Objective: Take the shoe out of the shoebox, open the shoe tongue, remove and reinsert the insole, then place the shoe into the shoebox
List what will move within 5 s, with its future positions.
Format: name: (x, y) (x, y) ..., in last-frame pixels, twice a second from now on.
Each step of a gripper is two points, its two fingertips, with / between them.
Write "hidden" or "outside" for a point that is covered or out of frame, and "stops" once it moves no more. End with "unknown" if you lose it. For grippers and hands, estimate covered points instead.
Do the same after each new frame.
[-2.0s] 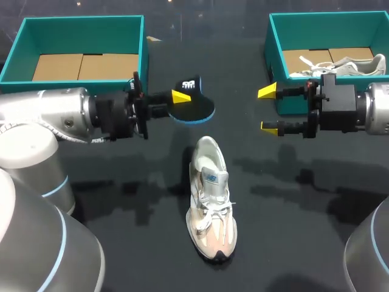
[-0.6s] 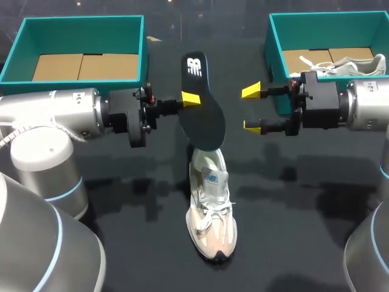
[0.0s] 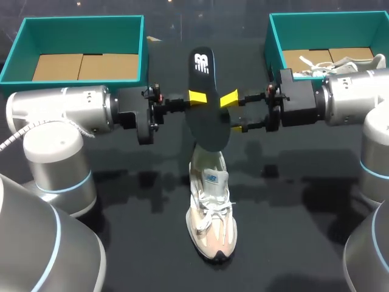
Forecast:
black insole: (207, 101) (210, 100) (212, 100) (213, 100) (214, 100) (216, 97) (219, 93) (222, 89) (222, 84) (222, 80) (219, 83)
robot's left gripper: (205, 100)/(205, 101) (210, 99)/(209, 100) (211, 99)/(211, 100) (212, 98)/(212, 100) (213, 99)/(213, 100) (205, 99)/(205, 114) (193, 93)/(184, 119) (186, 95)/(169, 120) (188, 93)/(168, 120) (179, 97)/(159, 129) (177, 103)/(160, 138)
robot's right gripper: (220, 104)/(224, 123) (214, 109)/(217, 122) (211, 112)/(213, 119) (209, 113)/(210, 118) (210, 114)/(210, 116) (214, 111)/(215, 112) (218, 109)/(218, 111) (220, 106)/(220, 107) (220, 105)/(221, 105) (217, 102)/(218, 102) (211, 109)/(212, 109)

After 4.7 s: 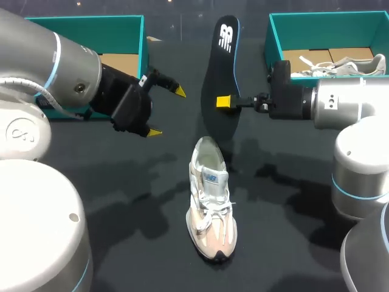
black insole: (221, 81) (217, 84) (214, 87) (210, 90) (208, 93) (205, 97) (202, 100) (202, 103) (202, 106) (204, 108) (207, 110)
robot's left gripper: (181, 97)/(160, 129) (172, 111)/(157, 146) (173, 119)/(158, 153) (168, 133)/(158, 166) (166, 131)/(157, 163) (170, 142)/(163, 172) (175, 148)/(166, 177) (177, 147)/(169, 176) (181, 151)/(174, 179) (184, 150)/(177, 179) (185, 152)/(178, 180)
robot's right gripper: (217, 102)/(217, 103) (213, 105)/(214, 105) (215, 107)/(216, 107) (208, 114)/(208, 114) (206, 116)/(205, 115) (202, 120)/(202, 120) (200, 125)/(200, 124) (199, 127)/(199, 126) (198, 130)/(198, 129) (202, 131)/(202, 130) (203, 133)/(203, 132)

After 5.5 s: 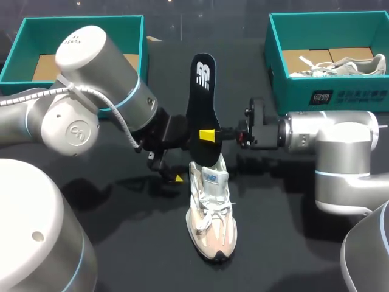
black insole: (204, 112) (205, 113) (206, 117) (207, 121) (208, 125) (208, 131) (209, 137) (209, 138) stops
robot's right gripper: (199, 135)/(199, 134) (200, 136)/(200, 135) (202, 140)/(202, 140) (202, 144)/(202, 143) (203, 148)/(203, 147) (202, 154)/(203, 153) (203, 162)/(203, 161) (203, 166)/(204, 165) (202, 165)/(202, 162) (201, 163)/(201, 160) (201, 154)/(202, 151)

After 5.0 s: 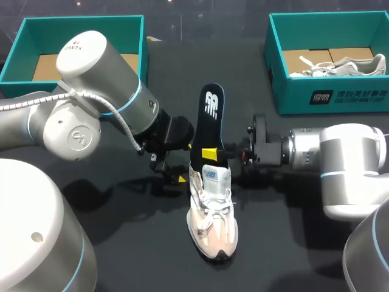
black insole: (210, 140) (210, 140) (211, 147) (210, 158) (211, 164) (211, 164) (212, 170) (211, 183) (212, 185) (213, 186) (213, 192)
robot's right gripper: (201, 154)/(202, 151) (201, 144)/(202, 141) (203, 144)/(203, 143) (202, 161)/(202, 161) (200, 165)/(200, 162) (199, 154)/(199, 151) (204, 148)/(203, 148) (198, 169)/(198, 168) (197, 161)/(196, 156) (203, 149)/(203, 148) (196, 167)/(196, 167)

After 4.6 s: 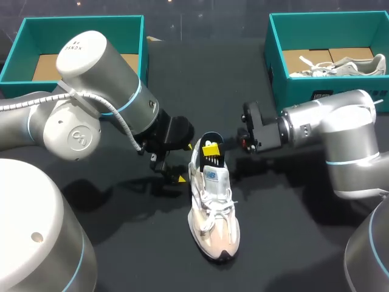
black insole: (213, 187) (213, 193) (213, 196) (214, 199) stops
robot's left gripper: (187, 152)/(182, 181) (187, 152)/(182, 181) (187, 152)/(182, 181) (187, 152)/(182, 181) (187, 152)/(182, 181) (186, 149)/(179, 178) (180, 146)/(172, 175) (171, 142)/(163, 171) (155, 130)/(143, 159) (139, 119)/(123, 147) (125, 108)/(106, 135)
robot's right gripper: (203, 152)/(202, 151) (196, 166)/(196, 166) (200, 155)/(199, 151) (199, 159)/(199, 158) (196, 164)/(196, 163) (198, 158)/(198, 154) (206, 153)/(207, 149) (217, 145)/(220, 142) (234, 135)/(238, 134) (240, 129)/(246, 129) (232, 128)/(239, 129)

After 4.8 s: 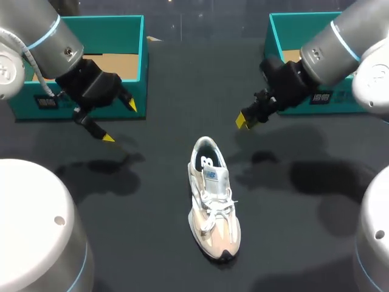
robot's left gripper: (131, 113)/(112, 140) (116, 103)/(96, 130) (108, 99)/(87, 125) stops
robot's right gripper: (237, 126)/(244, 127) (227, 129)/(227, 129) (220, 136)/(220, 136) (210, 149)/(210, 149) (211, 157)/(211, 157) (207, 160)/(207, 160) (210, 165)/(210, 165) (215, 165)/(215, 165) (210, 173)/(210, 173) (219, 172)/(219, 172) (215, 175)/(215, 175)

